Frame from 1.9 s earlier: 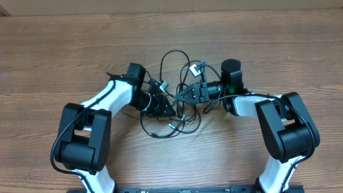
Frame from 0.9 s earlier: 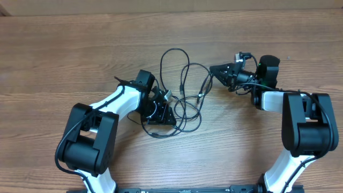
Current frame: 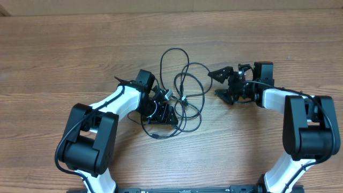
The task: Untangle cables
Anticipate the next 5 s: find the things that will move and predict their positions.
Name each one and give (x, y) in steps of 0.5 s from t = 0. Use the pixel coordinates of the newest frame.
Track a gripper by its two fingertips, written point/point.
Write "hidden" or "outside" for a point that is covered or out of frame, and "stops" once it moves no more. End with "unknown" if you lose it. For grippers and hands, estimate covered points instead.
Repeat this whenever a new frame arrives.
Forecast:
thin black cable with white tag: (170, 105) (170, 105) (170, 105) (170, 92) (167, 76) (164, 72) (151, 64) (134, 72) (134, 91) (137, 98) (133, 99)
black cable with silver plugs: (173, 95) (173, 95) (173, 95) (170, 96) (163, 101) (160, 104) (155, 96) (139, 102) (141, 110) stops
black cable with dark plugs: (184, 98) (184, 98) (184, 98) (185, 92) (174, 87) (171, 84) (161, 77) (151, 94) (148, 99) (146, 100) (145, 100)
robot's left gripper: (167, 123)/(177, 123) (156, 115)/(172, 112) (158, 115)/(167, 114) (168, 105)/(168, 105) (167, 52)/(167, 52) (156, 52)/(157, 53) (132, 14)/(132, 14) (110, 28)/(110, 28) (112, 66)/(117, 66) (131, 84)/(148, 86) (149, 106)/(158, 106)
robot's right gripper: (209, 77)/(216, 93) (208, 87)/(215, 103) (208, 87)/(215, 103) (208, 87)/(215, 103) (207, 89)/(214, 103) (203, 96)/(210, 107) stops

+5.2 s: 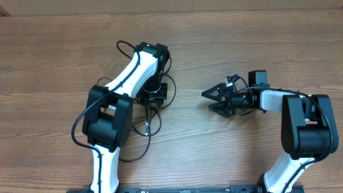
thin black cable with white tag: (131, 99) (131, 100) (140, 98) (138, 86) (133, 86) (130, 103) (131, 107) stops
black cable with dark plugs: (145, 100) (145, 100) (147, 100) (147, 100) (141, 106) stops
robot's left gripper: (150, 108)/(158, 108) (151, 111)/(151, 111) (152, 98)/(152, 98) (139, 50)/(139, 50) (132, 52)/(132, 52) (124, 77)/(124, 77) (128, 88)/(128, 88) (111, 94)/(135, 93) (123, 119)/(138, 117) (125, 127)/(140, 126) (130, 125)/(140, 124)

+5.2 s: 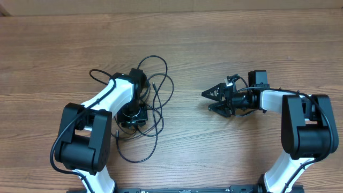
thin black cable with white tag: (130, 109) (130, 109) (131, 104) (134, 87) (138, 62) (141, 38) (133, 38) (128, 53) (102, 67) (91, 90) (91, 102)
black cable with silver plugs: (146, 110) (146, 110) (146, 110) (147, 108) (148, 104) (149, 101) (152, 96) stops
black cable with dark plugs: (140, 106) (140, 106) (140, 105) (143, 99) (148, 88) (152, 78) (150, 86) (143, 95) stops
robot's left gripper: (131, 128)/(140, 127) (129, 135)/(138, 134) (132, 135)/(133, 135) (138, 87)/(139, 87) (140, 16)/(140, 16) outside outside outside outside (13, 43)/(13, 43) (38, 68)/(55, 54)
robot's right gripper: (203, 96)/(210, 107) (203, 96)/(209, 107) (203, 96)/(209, 107) (203, 96)/(209, 107) (203, 96)/(209, 107) (203, 96)/(209, 107) (203, 96)/(209, 107) (188, 99)/(196, 106) stops

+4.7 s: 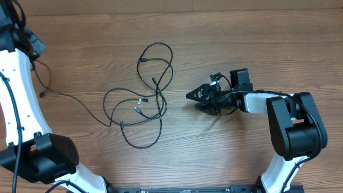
thin black cable with white tag: (88, 100) (93, 103) (95, 105) (93, 105) (91, 105) (90, 105) (90, 105) (90, 105) (84, 92) (77, 77) (70, 61)
robot's left gripper: (28, 56)/(29, 56) (58, 77)/(74, 64) (100, 112)/(115, 103) (93, 115)/(107, 105) (66, 119)/(80, 107) (67, 126)/(79, 114) (73, 121)/(78, 116) (76, 119)/(79, 116) (74, 105)/(74, 105) (31, 34)/(31, 34) (26, 16)/(26, 16)

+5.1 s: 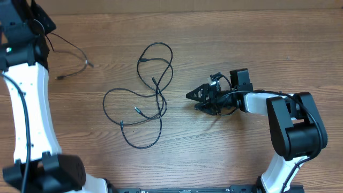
thin black cable with white tag: (69, 58) (64, 68) (61, 73) (62, 75) (65, 76) (66, 76) (66, 76) (66, 76) (62, 82) (57, 88) (54, 90)
robot's left gripper: (30, 21)/(30, 21) (34, 64)/(34, 64) (22, 88)/(36, 80) (35, 62)/(41, 57) (38, 67)/(43, 63) (62, 84)/(72, 70) (62, 89)/(65, 73) (59, 88)/(65, 71) (57, 95)/(64, 84) (48, 96)/(50, 95) (30, 98)/(45, 90)

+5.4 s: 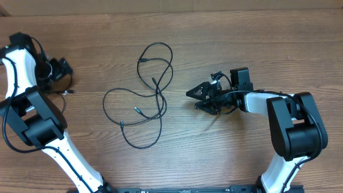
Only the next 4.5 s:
black cable with silver plugs: (151, 95) (151, 95) (152, 95) (152, 95) (153, 94) (153, 94) (153, 94) (153, 94) (156, 93) (159, 93)
black cable with dark plugs: (141, 96) (141, 96) (142, 96) (142, 96) (143, 96) (143, 96) (143, 96) (143, 96) (146, 95) (148, 95)
robot's left gripper: (59, 87)/(77, 72) (114, 83)/(130, 71) (154, 102)/(175, 99) (165, 102)/(186, 99) (165, 102)/(186, 98) (165, 102)/(186, 98) (166, 102)/(186, 98) (166, 102)/(186, 98) (172, 102)/(180, 101) (175, 101)/(177, 101)

